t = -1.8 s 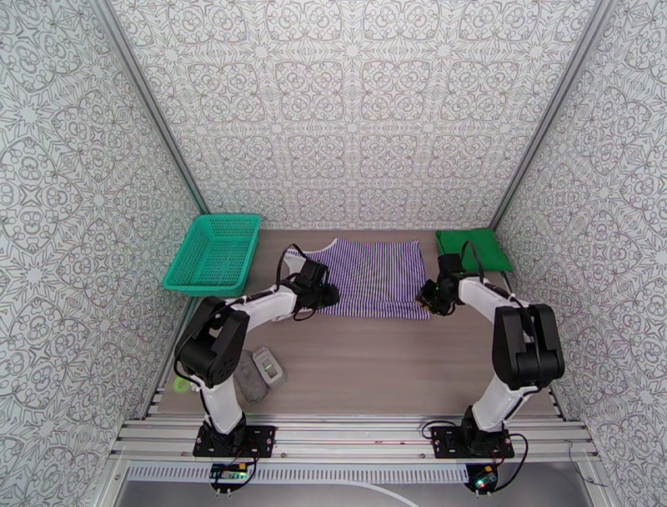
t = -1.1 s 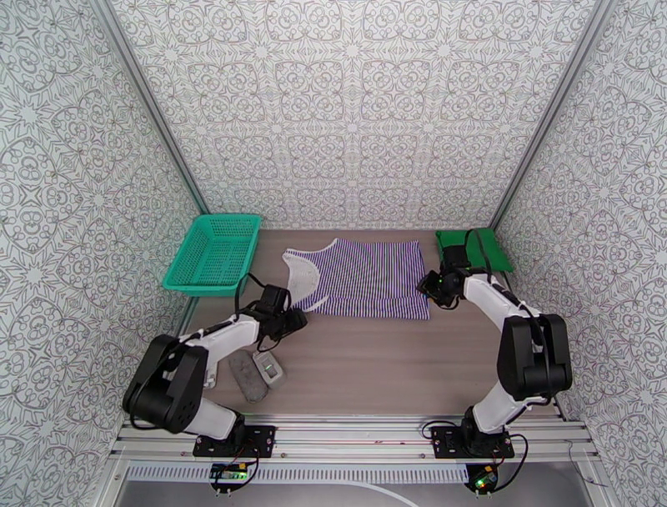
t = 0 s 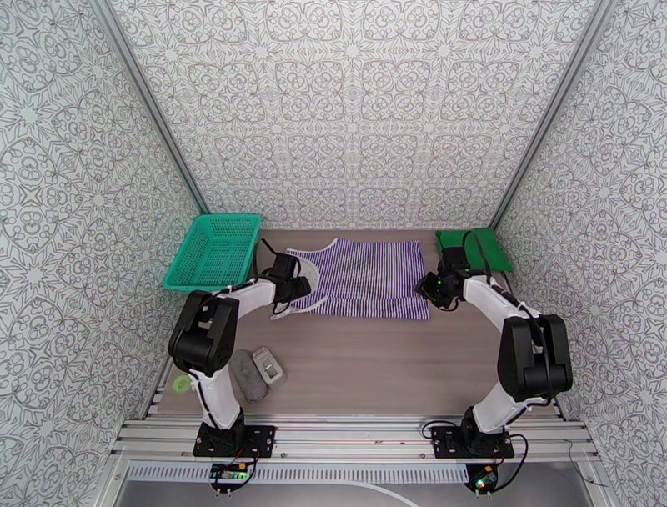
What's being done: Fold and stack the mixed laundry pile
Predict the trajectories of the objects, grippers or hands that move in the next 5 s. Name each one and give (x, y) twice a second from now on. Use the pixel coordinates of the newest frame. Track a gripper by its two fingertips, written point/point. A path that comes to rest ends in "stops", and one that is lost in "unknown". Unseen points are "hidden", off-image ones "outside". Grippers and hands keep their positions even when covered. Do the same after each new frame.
purple and white striped tank top: (361, 281) (361, 281) (361, 281) (361, 281) (361, 281) (361, 281) (360, 285) (359, 296) (361, 310) stops
left gripper: (310, 288)/(306, 294) (293, 302)/(291, 307) (280, 311)/(279, 314) (281, 296)/(280, 299) (283, 286)/(281, 290) (297, 273)/(295, 277) (306, 279)/(304, 284) (307, 306)/(305, 310) (311, 304)/(309, 309) (327, 276)/(325, 282) (336, 264)/(334, 270)
right gripper: (415, 289)/(420, 295) (414, 289)/(419, 295) (414, 289)/(419, 295) (413, 289)/(418, 295) (413, 289)/(418, 295) (405, 288)/(409, 293) (401, 293)/(405, 298) (404, 306)/(408, 310) (411, 295)/(415, 300) (413, 272)/(418, 276) (414, 265)/(418, 269)

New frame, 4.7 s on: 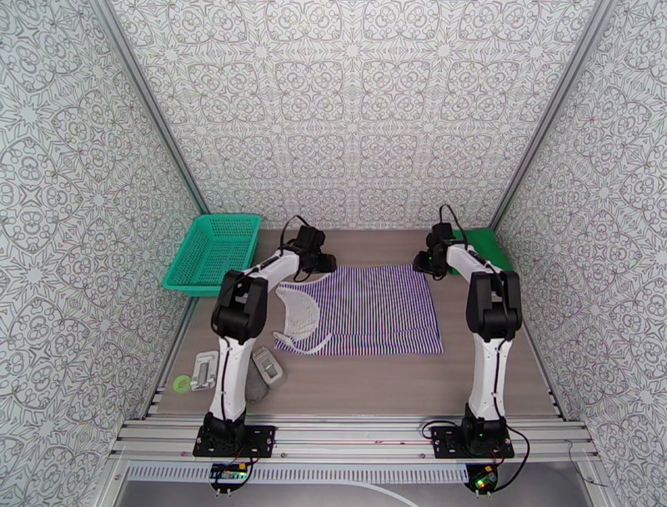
left gripper: (336, 264)/(333, 270) (337, 264)/(335, 269) (338, 265)/(337, 268) (335, 267)/(334, 270) (333, 270)/(332, 273) (337, 275)/(335, 279) (340, 281)/(338, 285) (340, 286)/(338, 291) (339, 292)/(337, 297) (319, 276)/(316, 282) (303, 275)/(301, 279)
right gripper: (414, 266)/(418, 270) (414, 265)/(418, 269) (415, 264)/(418, 267) (418, 269)/(421, 272) (421, 274)/(424, 277) (419, 278)/(423, 281) (418, 281)/(421, 284) (424, 292)/(428, 296) (431, 305)/(436, 310) (422, 296)/(426, 301) (416, 291)/(420, 295)

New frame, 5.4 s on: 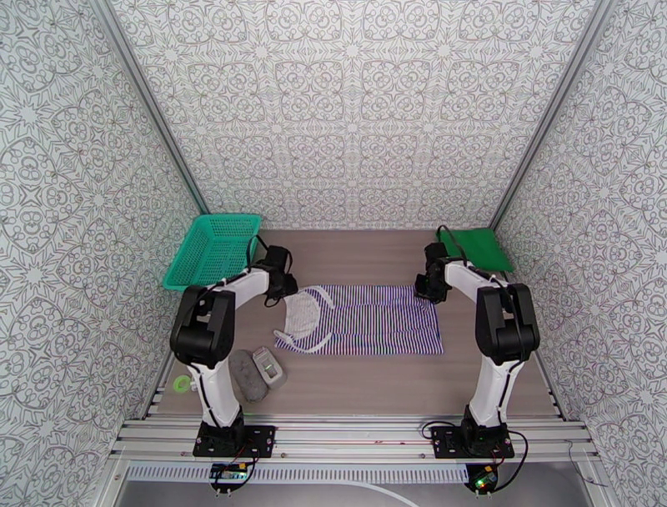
purple and white striped tank top: (362, 320) (362, 320) (362, 320) (363, 317) (366, 296) (364, 292) (362, 293) (356, 302) (353, 309) stops
left gripper: (297, 288)/(295, 291) (299, 297)/(297, 301) (303, 308)/(300, 313) (312, 313)/(309, 317) (317, 269)/(314, 273) (326, 255)/(323, 260) (319, 243)/(317, 249) (316, 281)/(314, 285) (320, 277)/(318, 281) (323, 274)/(321, 278) (322, 278)/(320, 283)
right gripper: (416, 291)/(420, 295) (418, 288)/(422, 292) (419, 287)/(423, 291) (419, 300)/(423, 304) (427, 321)/(431, 325) (417, 307)/(421, 311) (408, 309)/(412, 313) (393, 337)/(397, 341) (384, 337)/(389, 341) (381, 342)/(385, 347) (389, 345)/(394, 350)

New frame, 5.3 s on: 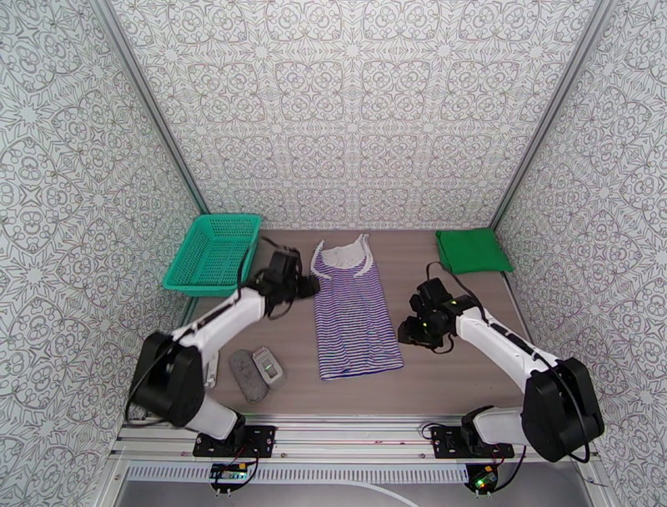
purple and white striped tank top: (351, 312) (351, 312) (351, 312) (351, 311) (349, 296) (347, 283) stops
left gripper: (319, 286)/(316, 292) (325, 353)/(323, 359) (329, 369)/(325, 377) (337, 370)/(333, 374) (329, 340)/(327, 343) (323, 312)/(321, 315) (322, 295)/(320, 298) (321, 278)/(320, 281) (322, 273)/(321, 276) stops
right gripper: (398, 336)/(404, 342) (395, 347)/(414, 358) (390, 354)/(406, 363) (393, 358)/(399, 363) (387, 326)/(392, 331) (382, 299)/(385, 303) (379, 284)/(384, 289) (376, 270)/(383, 276) (372, 265)/(380, 272) (369, 262)/(377, 270) (365, 259)/(375, 267)

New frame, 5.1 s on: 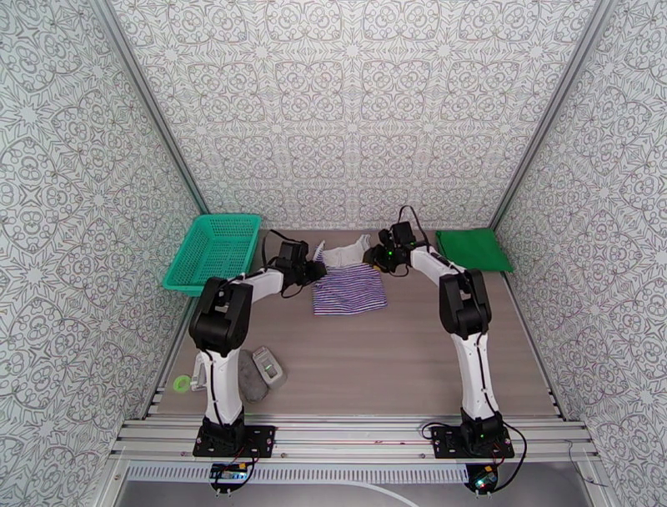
left gripper: (325, 270)/(324, 273) (318, 267)/(318, 273) (318, 281)/(318, 289) (323, 306)/(321, 312) (322, 309)/(320, 312) (321, 322)/(319, 325) (319, 308)/(317, 311) (316, 275)/(315, 278) (312, 258)/(314, 263) (309, 245)/(312, 252) (349, 264)/(347, 273)
right gripper: (365, 259)/(374, 267) (376, 265)/(386, 274) (385, 285)/(397, 295) (382, 299)/(396, 310) (382, 300)/(391, 309) (388, 316)/(392, 321) (392, 300)/(395, 304) (386, 266)/(389, 270) (378, 248)/(386, 257) (380, 249)/(393, 260) (393, 264)/(407, 277)

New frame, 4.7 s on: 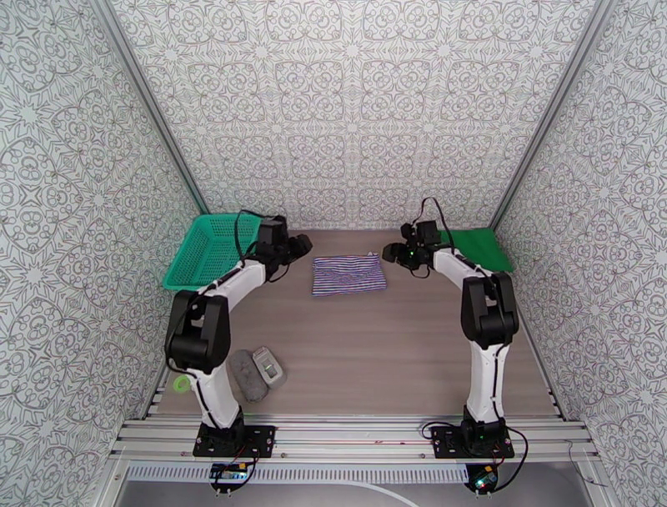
left gripper: (307, 239)/(312, 247) (376, 281)/(370, 290) (383, 293)/(373, 302) (379, 287)/(369, 296) (377, 287)/(367, 296) (377, 288)/(366, 297) (376, 289)/(366, 298) (375, 287)/(365, 296) (373, 285)/(363, 294) (371, 284)/(362, 293) (370, 289)/(359, 299)
right gripper: (384, 252)/(397, 263) (399, 272)/(414, 287) (409, 279)/(425, 296) (411, 279)/(425, 297) (410, 276)/(422, 295) (410, 276)/(423, 296) (411, 276)/(423, 296) (399, 272)/(407, 293) (385, 265)/(387, 289) (378, 265)/(377, 285) (380, 269)/(381, 280)

